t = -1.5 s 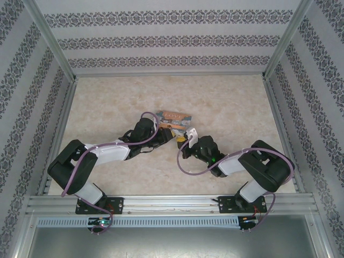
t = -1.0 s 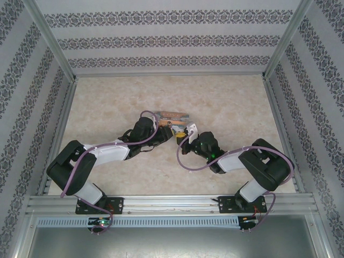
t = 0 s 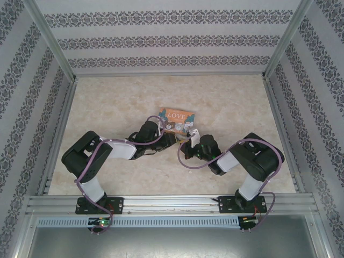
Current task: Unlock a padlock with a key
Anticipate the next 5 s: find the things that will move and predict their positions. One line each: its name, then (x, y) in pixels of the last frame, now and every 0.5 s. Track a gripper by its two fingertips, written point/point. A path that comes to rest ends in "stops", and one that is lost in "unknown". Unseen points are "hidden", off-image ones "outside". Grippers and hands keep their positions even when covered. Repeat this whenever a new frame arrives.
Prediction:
orange LOVE tin box: (176, 122) (175, 124) (175, 126) (175, 127) (174, 128) stops
small blue padlock: (176, 137) (176, 139) (176, 141) (176, 143) (175, 144) (174, 144) (172, 144) (171, 142) stops
small silver key: (180, 140) (180, 143) (180, 145) (180, 147) (178, 148) (176, 149) (175, 148) (174, 146) stops
robot's left gripper: (176, 141)/(179, 139) (175, 142)/(179, 140) (160, 139)/(166, 137) (157, 144)/(161, 141) (164, 146)/(166, 143) (169, 146)/(171, 142) (172, 146)/(173, 143) (173, 145)/(173, 143) (173, 144)/(173, 143) (172, 142)/(172, 141) (171, 142)/(172, 141)
robot's right gripper: (179, 142)/(179, 142) (180, 144)/(180, 144) (180, 147)/(180, 146) (179, 146)/(179, 146) (177, 148)/(177, 148) (175, 148)/(175, 149) (173, 149)/(173, 149) (172, 147)/(172, 147) (172, 146)/(175, 148) (183, 142)/(189, 140) (181, 152)/(188, 141)

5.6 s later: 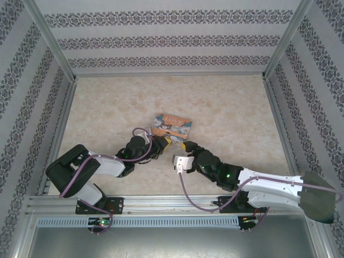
small blue padlock: (169, 139) (169, 139) (169, 139) (169, 139) (169, 139) (168, 139) (167, 137) (169, 141) (172, 143) (175, 145) (182, 145)
small silver key: (173, 144) (173, 144) (173, 144) (173, 144) (173, 144) (171, 144) hidden hidden hidden (180, 150) (187, 149)
robot's left gripper: (171, 141)/(171, 141) (171, 142)/(172, 141) (172, 142)/(172, 141) (172, 142)/(172, 141) (172, 142)/(172, 141) (171, 142)/(171, 141) (171, 140)/(171, 139) (172, 144)/(172, 142) (171, 146)/(172, 141) (157, 130)/(162, 126) (145, 131)/(154, 129)
robot's right gripper: (178, 154)/(181, 144) (175, 149)/(177, 141) (174, 147)/(175, 141) (172, 146)/(172, 142) (172, 145)/(172, 143) (171, 145)/(171, 144) (170, 143)/(170, 143) (171, 146)/(171, 146) (174, 150)/(174, 150) (177, 152)/(177, 152) (185, 150)/(185, 150)

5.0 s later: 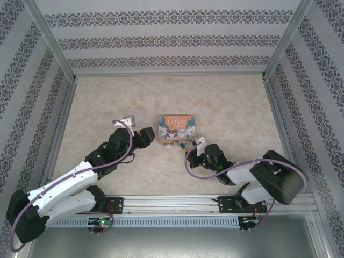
small silver key: (187, 149) (190, 148) (190, 150) (185, 150) (180, 151) stops
robot's left gripper: (145, 131)/(154, 129) (144, 130)/(154, 128) (144, 130)/(156, 128) (142, 129)/(157, 127) (143, 131)/(156, 128) (152, 130)/(164, 126) (162, 129)/(170, 125) (166, 128)/(171, 125) (163, 132)/(168, 130) (162, 134)/(167, 131) (161, 135)/(166, 132)
robot's right gripper: (185, 150)/(185, 150) (189, 149)/(189, 149) (189, 151)/(189, 151) (188, 151)/(191, 151) (192, 145)/(201, 144) (193, 144)/(204, 145) (191, 147)/(202, 147) (189, 148)/(200, 149) (186, 145)/(195, 146) (182, 146)/(189, 145) (180, 141)/(187, 140)

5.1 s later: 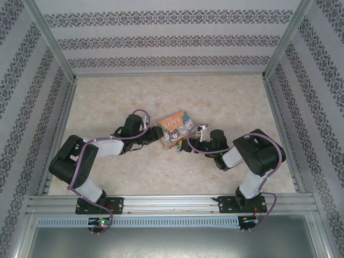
small blue padlock: (181, 148) (181, 147) (180, 147) (180, 147) (179, 147) (178, 146) (179, 147) (180, 147) (181, 146) (182, 144) (184, 140)
small silver key: (178, 152) (178, 152) (178, 152) (178, 152) (177, 151) (176, 150) (176, 150) (176, 150) (178, 150) (180, 149) (181, 145)

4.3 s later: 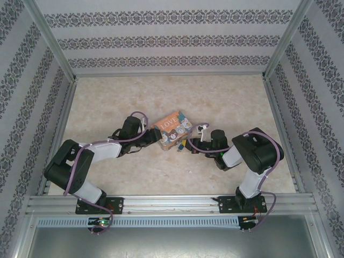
orange LOVE tin box: (173, 130) (172, 130) (171, 130) (172, 127) (173, 120) stops
small blue padlock: (182, 146) (184, 142) (186, 138) (189, 139) (193, 146) (194, 156) (194, 163) (194, 168) (194, 170) stops
small silver key: (179, 150) (181, 146) (182, 142) (186, 143) (191, 151) (192, 161) (192, 169) (192, 174) (193, 176) stops
robot's left gripper: (158, 138)/(163, 135) (158, 140)/(163, 137) (158, 140)/(164, 137) (158, 135)/(164, 132) (157, 124)/(163, 121) (154, 121)/(163, 118) (139, 120)/(149, 118) (119, 127)/(134, 125) stops
robot's right gripper: (183, 140)/(183, 140) (184, 138)/(184, 138) (187, 133)/(188, 133) (193, 131)/(193, 131) (195, 140)/(195, 140) (196, 151)/(196, 151) (195, 157)/(195, 157) (194, 163)/(194, 163) (195, 166)/(195, 166) stops

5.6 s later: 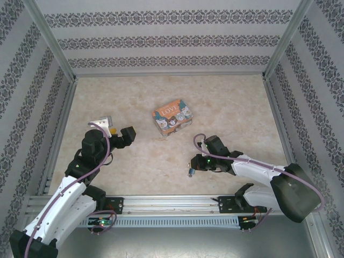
robot's left gripper: (117, 128)/(133, 126) (117, 128)/(133, 126) (108, 127)/(126, 125) (94, 126)/(115, 123) (88, 132)/(110, 128) (89, 132)/(110, 127) (90, 132)/(110, 128) (94, 130)/(114, 126) (100, 125)/(119, 123) (99, 120)/(117, 118) (101, 116)/(119, 116)
robot's right gripper: (190, 164)/(191, 164) (190, 157)/(194, 157) (202, 138)/(208, 139) (220, 126)/(238, 126) (223, 130)/(241, 131) (221, 122)/(239, 122) (220, 121)/(238, 120) (221, 114)/(239, 113) stops

